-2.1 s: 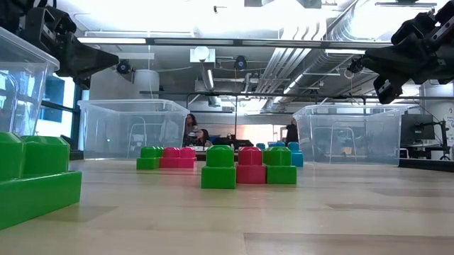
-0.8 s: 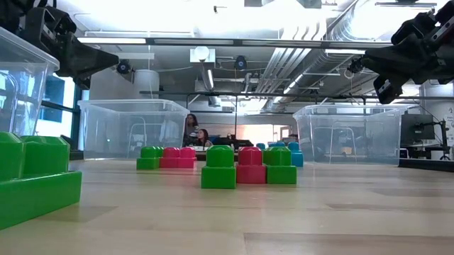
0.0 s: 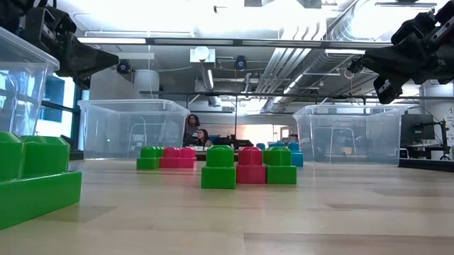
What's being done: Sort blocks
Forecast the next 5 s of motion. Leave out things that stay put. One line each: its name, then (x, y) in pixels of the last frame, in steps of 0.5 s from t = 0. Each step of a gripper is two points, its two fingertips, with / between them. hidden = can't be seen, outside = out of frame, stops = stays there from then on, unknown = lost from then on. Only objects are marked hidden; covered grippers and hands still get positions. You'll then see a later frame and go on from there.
green block: (149, 158) (149, 158) (149, 158) (149, 158) (149, 158) (149, 158) (149, 158) (149, 158) (149, 158) (150, 137) (150, 110)
red block: (177, 158) (177, 158) (177, 158) (177, 158) (177, 158) (177, 158) (177, 158) (177, 158) (182, 158) (185, 158) (187, 158)
robot's left gripper: (119, 61)/(119, 61) (119, 61)/(119, 61) (120, 61)/(120, 61) (100, 6)/(100, 6) (164, 31)/(165, 27) (173, 92)/(188, 76) (143, 127)/(163, 122) (141, 156)/(161, 154) (139, 168)/(155, 169) (123, 115)/(130, 112) (166, 51)/(170, 47)
robot's right gripper: (362, 65)/(362, 65) (362, 65)/(362, 65) (362, 65)/(362, 65) (362, 65)/(362, 65) (362, 65)/(362, 65) (362, 65)/(362, 65) (360, 66)/(360, 66) (360, 66)/(360, 66) (360, 66)/(360, 66) (360, 66)/(360, 66) (351, 50)/(351, 50)

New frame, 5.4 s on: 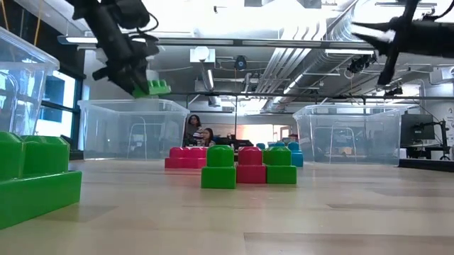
green block: (151, 89) (152, 152) stops
robot's left gripper: (139, 97)/(148, 94) (168, 56)/(178, 43) (192, 16)/outside (188, 25)/(190, 8) (188, 23)/(190, 4) (190, 17)/outside outside outside outside outside outside
robot's right gripper: (350, 30)/(350, 31) outside outside/(385, 32) outside outside outside (396, 115)/(396, 115) outside outside outside outside

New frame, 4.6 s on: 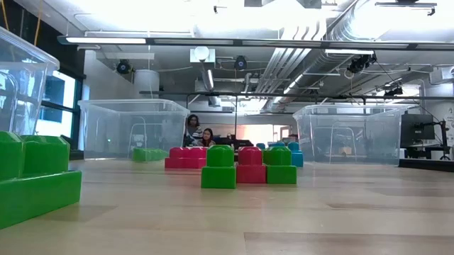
green block: hidden hidden hidden hidden hidden hidden (150, 70) (130, 135) (120, 152) (114, 153) (110, 154)
green block: (219, 167) (219, 167) (219, 167) (219, 167) (219, 167) (219, 167) (219, 167) (219, 167) (219, 167) (219, 167) (229, 165)
green block: (279, 166) (279, 166) (279, 166) (279, 166) (279, 166) (279, 166) (279, 166) (279, 166) (279, 166) (279, 166) (289, 166)
robot's left gripper: outside outside outside outside outside outside (153, 62)/(157, 61) (140, 90)/(151, 88) (167, 12)/outside outside outside
robot's right gripper: outside outside outside outside outside outside outside outside outside (217, 145)/(239, 150) (222, 175)/(246, 178)

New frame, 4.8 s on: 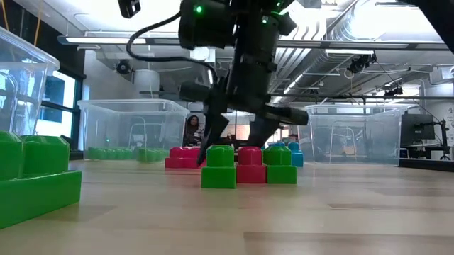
green block: (219, 167) (245, 161) (250, 60) hidden hidden hidden hidden (184, 7) (145, 67) (132, 130) (130, 154)
green block: (279, 166) (304, 166) (313, 166) stops
red block: (251, 166) (269, 166) (276, 166) stops
robot's left gripper: outside outside outside outside outside outside outside outside (132, 87)/(137, 87) (135, 85)/(148, 84) (190, 28)/outside
robot's right gripper: (222, 167)/(246, 170) (234, 174)/(238, 175) (229, 50)/(230, 51) outside outside outside outside outside outside outside outside

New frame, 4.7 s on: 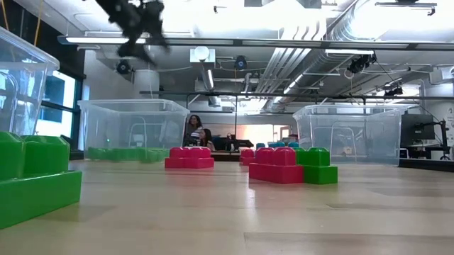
green block: (314, 166) (314, 166) (314, 166) (314, 166) (318, 147) (323, 129) (326, 114) hidden hidden hidden hidden
red block: (276, 166) (276, 166) (276, 166) (276, 166) (270, 166) (264, 166) (260, 166) stops
robot's left gripper: (160, 64)/(172, 51) (200, 27)/outside (202, 18)/outside (201, 18)/outside (202, 17)/outside (202, 17)/outside outside outside outside outside outside
robot's right gripper: outside (323, 25)/(332, 34) (316, 119)/(322, 119) (320, 146)/(329, 145) (320, 174)/(329, 169) (318, 180)/(319, 179) (320, 90)/(320, 90) outside outside outside outside

